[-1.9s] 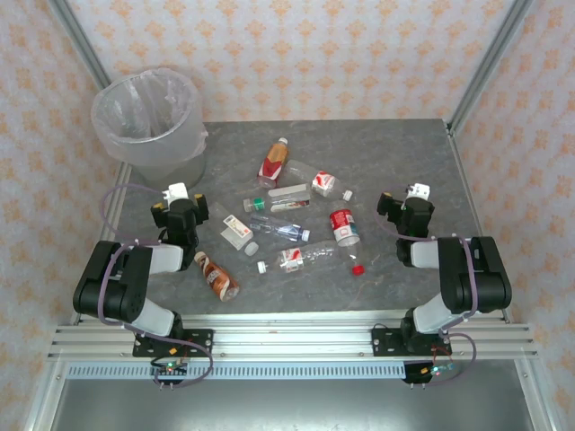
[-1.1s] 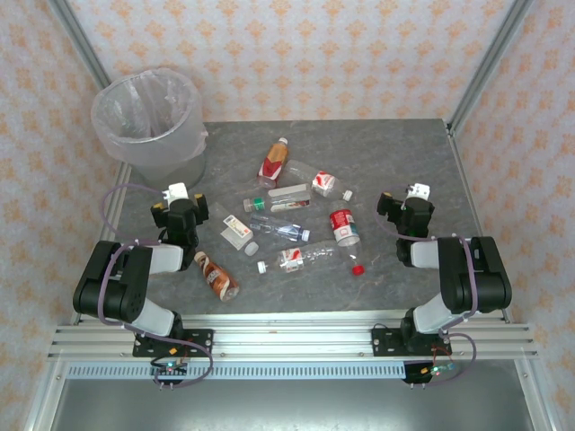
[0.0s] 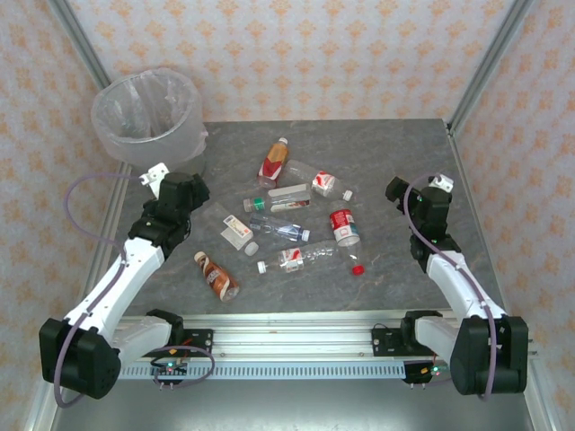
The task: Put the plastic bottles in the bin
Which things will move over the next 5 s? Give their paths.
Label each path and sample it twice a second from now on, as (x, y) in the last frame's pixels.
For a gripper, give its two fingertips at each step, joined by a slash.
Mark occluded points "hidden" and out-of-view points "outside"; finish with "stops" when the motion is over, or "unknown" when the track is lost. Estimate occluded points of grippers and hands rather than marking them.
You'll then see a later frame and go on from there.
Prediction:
square clear bottle with white label: (232, 228) (232, 228) (232, 228) (233, 226) (233, 224) (228, 199) (203, 144) (169, 105) (157, 106) hidden hidden
robot's left gripper: (161, 199)/(192, 181) (198, 234)/(225, 215) (209, 234)/(234, 216) (213, 232)/(234, 217) (216, 228)/(232, 218) (209, 194)/(228, 184) (172, 116)/(194, 104) (135, 85)/(156, 72) (125, 97)/(143, 85) (133, 118)/(154, 104) (135, 113)/(162, 94)
robot's right gripper: (399, 181)/(426, 196) (382, 192)/(406, 206) (382, 194)/(406, 209) (382, 198)/(406, 213) (382, 199)/(406, 213) (378, 198)/(400, 213) (358, 187)/(380, 194) (359, 187)/(381, 194) (359, 189)/(382, 195) (359, 192)/(381, 198) (357, 202)/(380, 210)

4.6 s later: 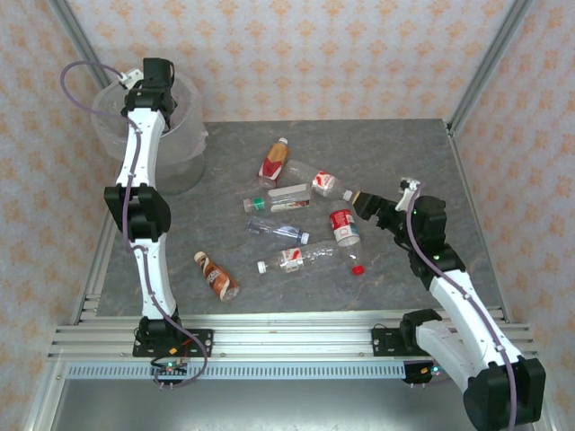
clear bottle with red cap: (346, 234) (346, 234) (346, 234) (346, 234) (346, 234) (355, 231) (361, 219) (333, 195) (300, 172) (290, 170) (287, 170)
robot's left gripper: (132, 118)/(154, 103) (134, 108)/(162, 88) (152, 116)/(179, 91) (197, 169)/(222, 147) (198, 177)/(226, 160) (203, 177)/(230, 161) (209, 174)/(236, 159) (243, 177)/(267, 166) (281, 180)/(298, 171) (295, 164)/(304, 158) (296, 160)/(303, 157)
robot's right gripper: (358, 195)/(381, 201) (357, 207)/(380, 215) (354, 232)/(379, 244) (347, 258)/(367, 267) (346, 265)/(360, 271) (348, 265)/(355, 268) (352, 255)/(359, 258) (330, 228)/(335, 231) (297, 216)/(301, 217) (288, 220)/(291, 220) (288, 218)/(291, 217)

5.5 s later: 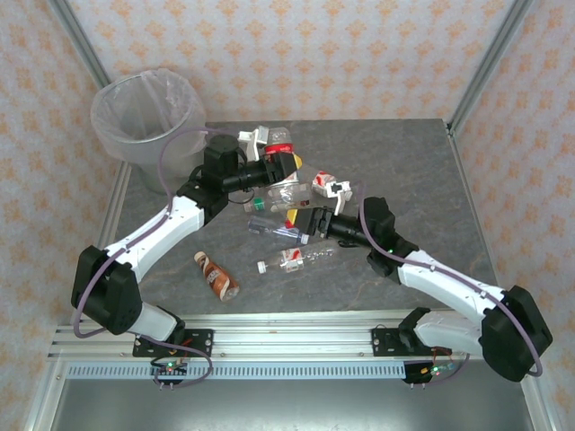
clear bottle with red cap: (283, 173) (268, 171) (245, 152) (217, 128) (179, 98) (156, 87) (156, 103) (159, 117) (162, 124) stops
robot's left gripper: (291, 166)/(300, 162) (269, 164)/(283, 160) (239, 144)/(256, 139) (206, 111)/(225, 105) (157, 75)/(179, 69) (127, 68)/(147, 60) (135, 95)/(152, 85) (148, 115)/(168, 99) (149, 116)/(171, 98) (142, 102)/(166, 81) (149, 112)/(174, 89)
robot's right gripper: (289, 213)/(299, 211) (302, 213)/(322, 216) (313, 219)/(338, 226) (316, 219)/(342, 227) (317, 218)/(343, 226) (319, 215)/(344, 223) (321, 215)/(346, 224) (321, 216)/(347, 224) (322, 219)/(348, 228) (320, 228)/(349, 230) (315, 240)/(344, 228)

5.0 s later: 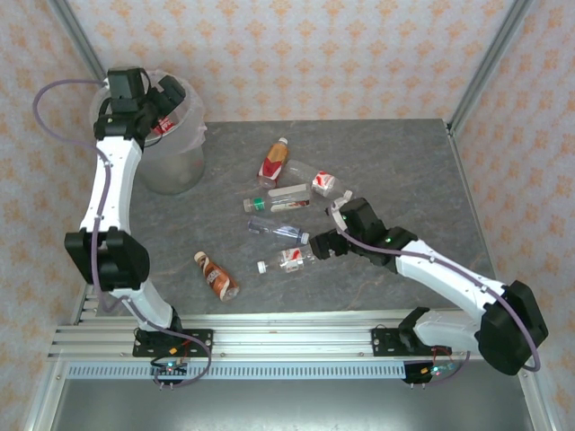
white-capped clear bottle with red and white label: (301, 258) (301, 258) (301, 258) (301, 258) (301, 258) (300, 257) (295, 250) (289, 229) (288, 210) (288, 207) (286, 206)
robot's left gripper: (149, 113)/(173, 89) (157, 144)/(178, 119) (147, 171)/(170, 148) (149, 184)/(172, 160) (147, 184)/(171, 161) (147, 184)/(171, 161) (147, 185)/(171, 162) (189, 181)/(211, 163) (238, 177)/(266, 172) (266, 171)/(286, 171) (271, 170)/(281, 169)
robot's right gripper: (316, 242)/(343, 228) (318, 262)/(332, 236) (324, 267)/(328, 237) (325, 271)/(322, 240) (324, 272)/(320, 246) (325, 270)/(322, 252) (319, 263)/(318, 246) (300, 250)/(307, 234) (290, 239)/(300, 225) (286, 234)/(297, 220) (284, 235)/(296, 222)

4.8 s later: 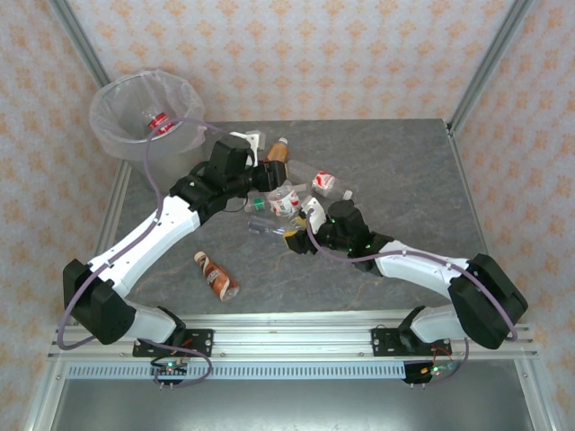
white-capped clear bottle with red and white label: (287, 206) (285, 207) (280, 206) (268, 195) (255, 184) (228, 155) (197, 119) (165, 95) (137, 96) (135, 114) (141, 139)
robot's left gripper: (268, 170)/(283, 169) (270, 170)/(280, 169) (265, 169)/(275, 168) (258, 167)/(268, 166) (239, 155)/(249, 153) (199, 120)/(211, 116) (159, 80)/(172, 75) (118, 56)/(131, 49) (88, 60)/(100, 52) (98, 94)/(109, 89) (94, 109)/(127, 96)
robot's right gripper: (285, 234)/(297, 221) (282, 237)/(296, 222) (281, 235)/(300, 215) (293, 215)/(320, 204) (308, 200)/(338, 195) (329, 198)/(360, 200) (338, 198)/(369, 202) (338, 200)/(369, 205) (338, 202)/(369, 206) (333, 207)/(364, 210) (328, 207)/(359, 208)

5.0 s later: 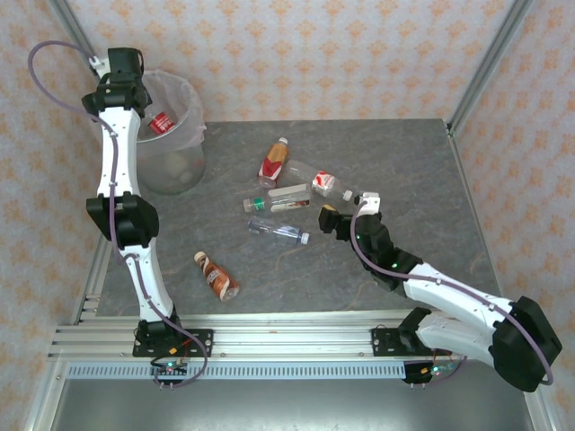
white-capped clear bottle with red and white label: (141, 139) (149, 149) stops
robot's left gripper: (94, 108)/(128, 96) (101, 97)/(135, 79) (127, 101)/(160, 84) (140, 120)/(177, 102) (150, 177)/(186, 161) (173, 224)/(205, 207) (187, 273)/(216, 253) (199, 289)/(224, 267) (204, 292)/(232, 273) (205, 290)/(233, 272) (206, 288)/(224, 278)
robot's right gripper: (328, 207)/(359, 208) (325, 209)/(356, 209) (324, 210)/(354, 210) (323, 212)/(353, 212) (316, 211)/(346, 210) stops

